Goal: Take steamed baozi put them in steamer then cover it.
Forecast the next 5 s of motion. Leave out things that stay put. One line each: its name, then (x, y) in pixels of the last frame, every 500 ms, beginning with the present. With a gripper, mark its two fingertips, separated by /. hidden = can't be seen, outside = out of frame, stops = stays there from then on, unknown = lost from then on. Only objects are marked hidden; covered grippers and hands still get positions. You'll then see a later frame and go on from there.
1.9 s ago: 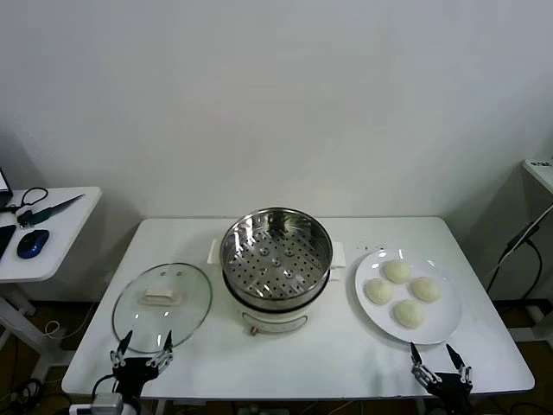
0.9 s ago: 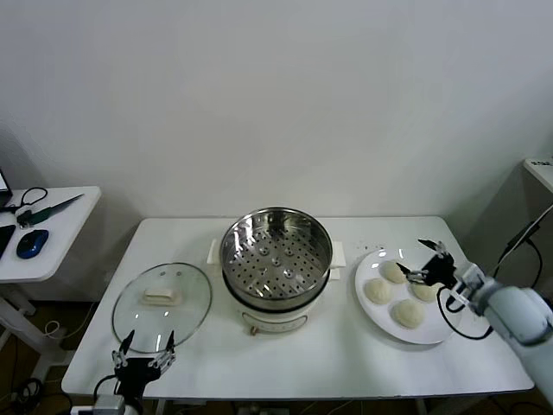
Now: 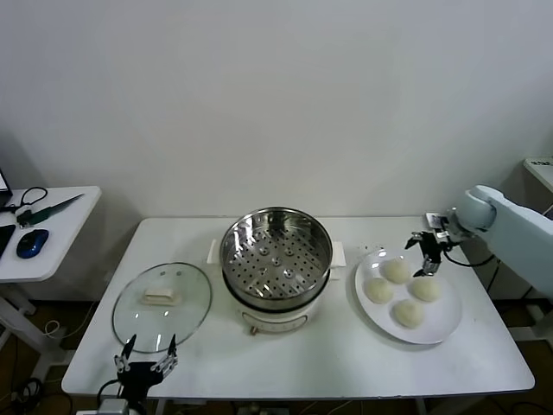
white baozi: (397, 271) (397, 271) (394, 270) (368, 218) (334, 217) (298, 229) (276, 236) stops
robot's right gripper: (407, 254)/(414, 282) (399, 260)/(405, 284) (395, 256)/(400, 276) (353, 195)/(368, 215) (286, 213)/(312, 223) (269, 231)/(293, 235) (261, 235)/(289, 238) (289, 210)/(321, 221) (391, 234)/(412, 263) (395, 268)/(404, 298) (381, 279)/(385, 308)

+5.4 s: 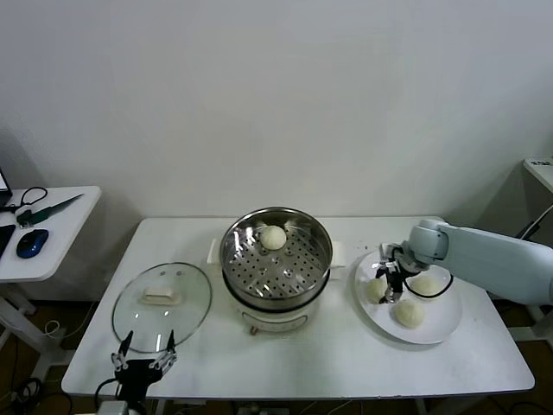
white baozi: (378, 290) (373, 250) (309, 220) (267, 241) (251, 259) stops
white baozi: (409, 313) (409, 313) (409, 313) (409, 313) (409, 313) (409, 313) (409, 313) (409, 313) (409, 313) (407, 311) (398, 282)
robot's left gripper: (132, 331)/(172, 330) (135, 328)/(175, 327) (138, 324)/(178, 323) (135, 324)/(175, 323) stops
robot's right gripper: (379, 281)/(382, 304) (371, 232)/(375, 256) (296, 206)/(300, 232) (261, 238)/(264, 263) (251, 246)/(254, 274) (284, 223)/(290, 254) (393, 254)/(402, 287) (419, 292)/(428, 325) (411, 299)/(417, 330) (409, 302)/(413, 328) (396, 272)/(405, 297)

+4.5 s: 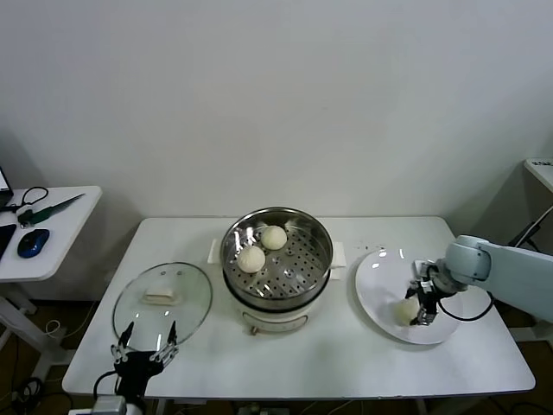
white baozi: (407, 311) (398, 282) (338, 242) (292, 265) (279, 278) (273, 283) stops
white baozi: hidden (426, 289) (426, 289) (426, 289) (426, 289) (426, 289) (426, 289) (426, 289) (426, 289) (426, 289) (407, 252)
robot's left gripper: (133, 323)/(174, 321) (134, 322)/(175, 320) (133, 321)/(174, 320) (127, 324)/(169, 322) (126, 325)/(168, 323) (126, 324)/(168, 322) (128, 323)/(170, 322) (127, 331)/(169, 328) stops
robot's right gripper: (409, 302)/(413, 328) (396, 272)/(405, 297) (319, 225)/(344, 245) (273, 268)/(303, 275) (261, 283)/(290, 287) (270, 254)/(304, 265) (384, 223)/(406, 251) (429, 259)/(443, 289) (434, 275)/(443, 304) (428, 279)/(435, 303) (422, 259)/(428, 283)

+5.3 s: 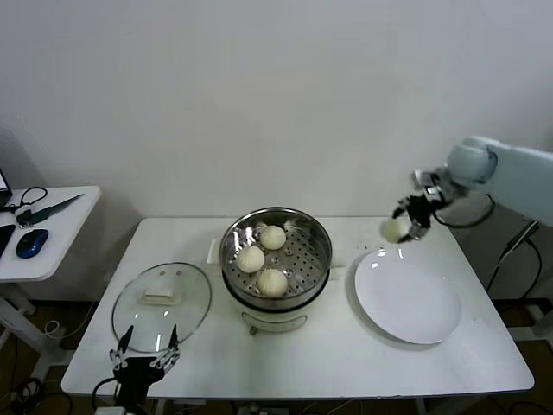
white baozi: (396, 230) (325, 236) (294, 250) (301, 257) stops
robot's left gripper: (133, 326)/(175, 325) (131, 325)/(173, 324) (131, 326)/(173, 325) (129, 327)/(171, 326) (127, 329)/(170, 326) (132, 325)/(174, 323) (132, 312)/(173, 313) (125, 297)/(166, 303) (107, 285)/(139, 299) (132, 290)/(147, 307) (148, 285)/(155, 302)
robot's right gripper: (387, 218)/(394, 242) (310, 219)/(318, 245) (297, 241)/(305, 266) (303, 247)/(311, 271) (301, 232)/(310, 262) (323, 168)/(311, 198) (368, 170)/(342, 192) (419, 244)/(387, 253) (434, 314)/(400, 315) (437, 339)/(402, 337) (440, 349)/(404, 346)

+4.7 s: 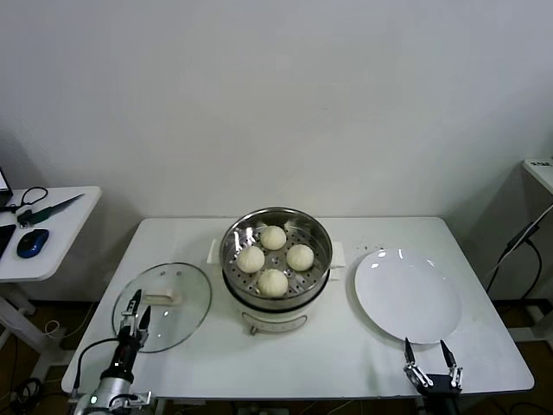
glass lid with white handle: (162, 308) (162, 307) (162, 306) (162, 306) (160, 302) (152, 280) (173, 253) (231, 246) (265, 247) (285, 249) (278, 252)
robot's left gripper: (139, 290)/(150, 306) (151, 282)/(156, 298) (153, 277)/(159, 293) (155, 283)/(158, 289) (152, 285)/(153, 286) (140, 260)/(141, 262) (152, 222)/(154, 225) (219, 217)/(220, 219) (270, 218)/(271, 220) (276, 220)/(276, 222) (272, 225)/(272, 227)
robot's right gripper: (438, 344)/(402, 341) (441, 352)/(405, 348) (438, 352)/(402, 349) (433, 351)/(397, 349) (432, 352)/(396, 350) (436, 352)/(400, 349) (438, 350)/(400, 348) (440, 346)/(402, 345) (446, 347)/(407, 346) (450, 349)/(411, 347) (451, 349)/(412, 347)

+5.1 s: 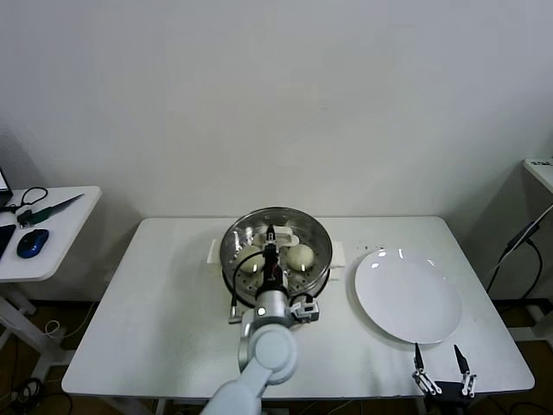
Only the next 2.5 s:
robot's left gripper: (271, 225)/(271, 228) (271, 225)/(272, 233) (262, 223)/(273, 247) (194, 236)/(231, 252) (167, 288)/(206, 293) (155, 310)/(193, 311)
robot's right gripper: (451, 349)/(412, 347) (450, 347)/(411, 345) (452, 346)/(413, 343) (441, 336)/(403, 336) (433, 333)/(397, 335) (431, 334)/(395, 336)

